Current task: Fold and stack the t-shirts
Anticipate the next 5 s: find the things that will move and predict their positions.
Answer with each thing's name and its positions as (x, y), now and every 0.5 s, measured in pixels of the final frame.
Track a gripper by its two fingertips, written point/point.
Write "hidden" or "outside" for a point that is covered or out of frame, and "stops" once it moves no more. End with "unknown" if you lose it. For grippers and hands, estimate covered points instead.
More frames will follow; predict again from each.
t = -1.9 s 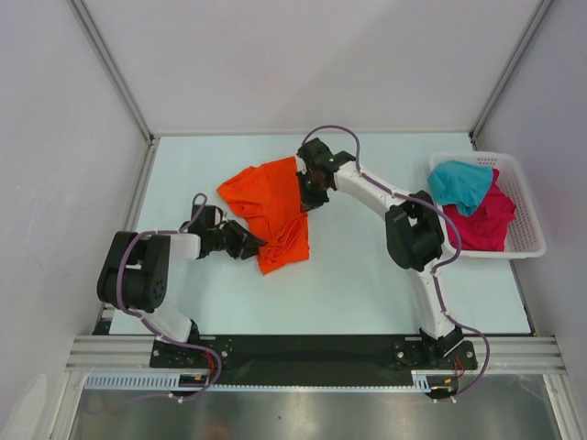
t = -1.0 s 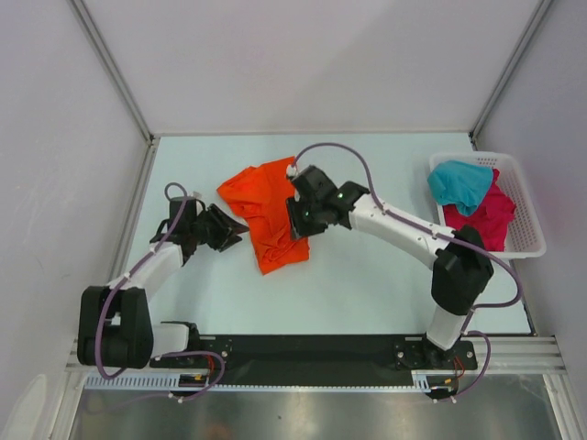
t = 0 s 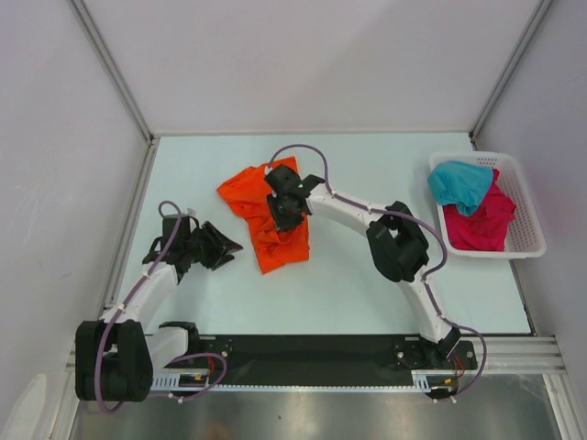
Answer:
orange t-shirt: (271, 211) (271, 211) (271, 211) (271, 211) (271, 211) (270, 211) (270, 210) (269, 210) (268, 215) (265, 225) (264, 230)
robot's left gripper: (233, 256)/(240, 247) (230, 257)/(237, 248) (235, 267)/(243, 258) (243, 271)/(251, 262) (260, 275)/(270, 266) (267, 272)/(276, 263) (271, 266)/(271, 266) (265, 262)/(265, 262) (258, 266)/(258, 266) (254, 285)/(254, 285) (254, 290)/(256, 289)
robot's right gripper: (277, 230)/(283, 229) (278, 204)/(284, 202) (299, 239)/(306, 237) (293, 239)/(300, 237) (302, 251)/(308, 249) (301, 254)/(308, 252) (304, 258)/(304, 258) (308, 259)/(308, 259) (312, 257)/(312, 257) (312, 265)/(321, 262) (293, 273)/(306, 269)

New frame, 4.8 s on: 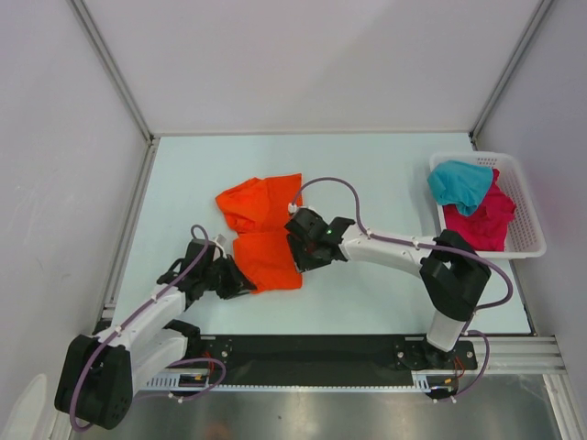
orange t-shirt: (264, 230) (264, 230) (264, 231) (263, 233) (264, 234) (268, 228) (271, 217) (271, 215) stops
robot's left gripper: (254, 289)/(255, 288) (253, 290)/(256, 288) (253, 290)/(255, 288) (253, 291)/(255, 290) (255, 290)/(255, 290) (254, 256)/(254, 256) (252, 208)/(252, 208) (253, 206)/(256, 203) (244, 206)/(255, 197) (263, 226)/(274, 218) (262, 237)/(274, 228)
robot's right gripper: (299, 269)/(311, 265) (290, 277)/(303, 274) (289, 286)/(302, 283) (286, 285)/(286, 285) (298, 281)/(298, 281) (296, 242)/(296, 242) (291, 201)/(291, 201) (295, 192)/(303, 191) (299, 202)/(308, 200) (285, 207)/(295, 205) (297, 214)/(305, 213)

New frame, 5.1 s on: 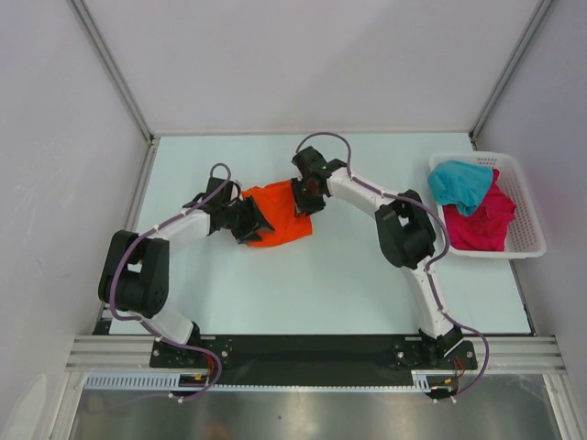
orange t-shirt: (274, 214) (276, 214) (278, 214) (283, 215) (285, 216) (287, 217) (291, 218) (295, 219) (300, 220) stops
robot's left gripper: (262, 238)/(273, 230) (260, 245)/(272, 237) (259, 245)/(271, 237) (258, 246)/(270, 238) (260, 246)/(267, 241) (264, 244)/(264, 244) (261, 244)/(261, 244) (261, 245)/(261, 245) (249, 241)/(259, 234) (252, 223)/(263, 216) (257, 222)/(268, 215)
robot's right gripper: (297, 216)/(305, 215) (302, 220)/(302, 220) (306, 221)/(306, 221) (316, 224)/(316, 224) (318, 225)/(318, 225) (320, 227)/(320, 227) (327, 229)/(327, 229) (330, 231)/(330, 231) (331, 224)/(338, 224) (324, 204)/(330, 203) (329, 204)/(335, 203)

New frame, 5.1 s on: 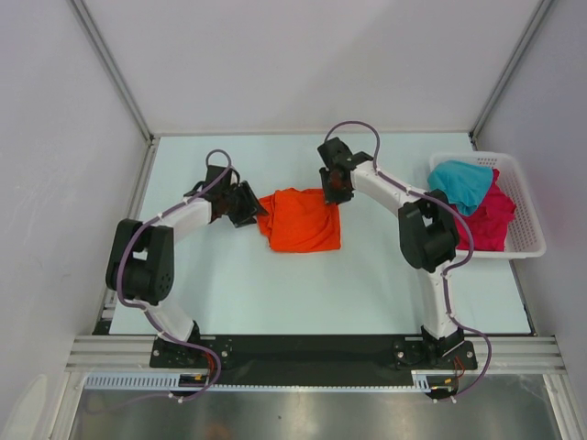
robot's left gripper: (257, 221)/(267, 213) (259, 211)/(270, 204) (269, 211)/(280, 205) (275, 211)/(286, 205) (281, 207)/(281, 207) (282, 207)/(282, 207) (278, 206)/(278, 206) (272, 210)/(272, 210) (262, 199)/(272, 193) (253, 192)/(265, 186) (258, 226)/(271, 221)
robot's right gripper: (330, 204)/(336, 203) (328, 200)/(334, 200) (336, 211)/(341, 211) (336, 219)/(341, 219) (333, 221)/(338, 220) (333, 227)/(333, 227) (334, 227)/(334, 227) (336, 226)/(336, 226) (333, 221)/(337, 220) (313, 206)/(317, 206) (313, 194)/(316, 194)

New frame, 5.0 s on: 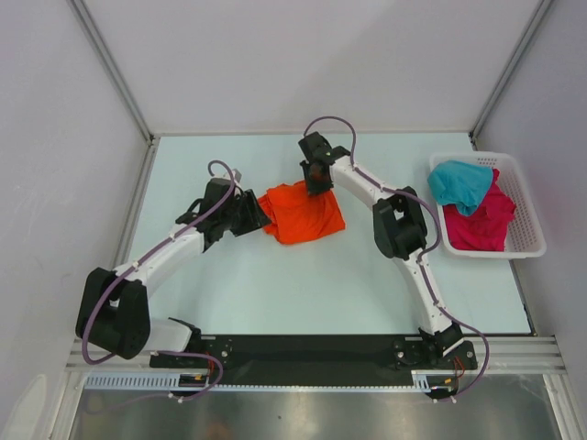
orange t-shirt: (303, 213) (302, 213) (302, 213) (302, 212) (302, 211) (302, 210) (302, 210) (306, 208) (286, 199) (235, 204) (195, 220)
robot's left gripper: (258, 226)/(271, 221) (260, 236)/(273, 232) (258, 240)/(271, 236) (257, 240)/(270, 235) (251, 242)/(265, 238) (249, 240)/(264, 236) (263, 242)/(286, 232) (288, 230)/(299, 220) (275, 216)/(275, 216) (184, 217)/(184, 217) (148, 236)/(148, 236)
robot's right gripper: (313, 194)/(316, 194) (308, 188)/(312, 188) (289, 188)/(293, 187) (293, 186)/(297, 186) (308, 180)/(312, 180) (320, 164)/(324, 163) (335, 175)/(341, 175) (332, 199)/(338, 198) (339, 198)/(345, 197) (332, 204)/(338, 203) (328, 208)/(334, 207)

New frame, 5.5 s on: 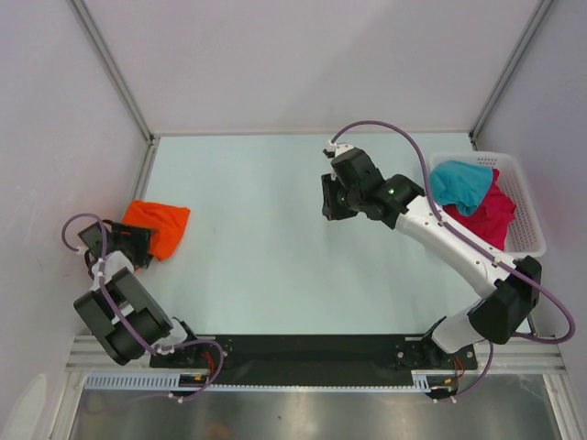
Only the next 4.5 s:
orange t-shirt: (154, 236) (154, 237) (154, 237) (154, 237) (153, 237) (151, 237) (148, 236) (141, 235) stops
robot's left gripper: (153, 251)/(155, 230) (132, 221)/(137, 194) (156, 240)/(158, 213) (165, 249)/(167, 222) (201, 178)/(223, 165) (187, 229)/(214, 217) (180, 246)/(204, 230) (172, 246)/(194, 226) (240, 159)/(264, 155) (285, 212)/(302, 213)
robot's right gripper: (324, 212)/(329, 210) (320, 213)/(324, 212) (316, 215)/(321, 214) (316, 218)/(320, 217) (312, 221)/(316, 220) (319, 222)/(323, 221) (333, 215)/(337, 214) (335, 214)/(340, 214) (343, 206)/(358, 206) (387, 184)/(409, 185)

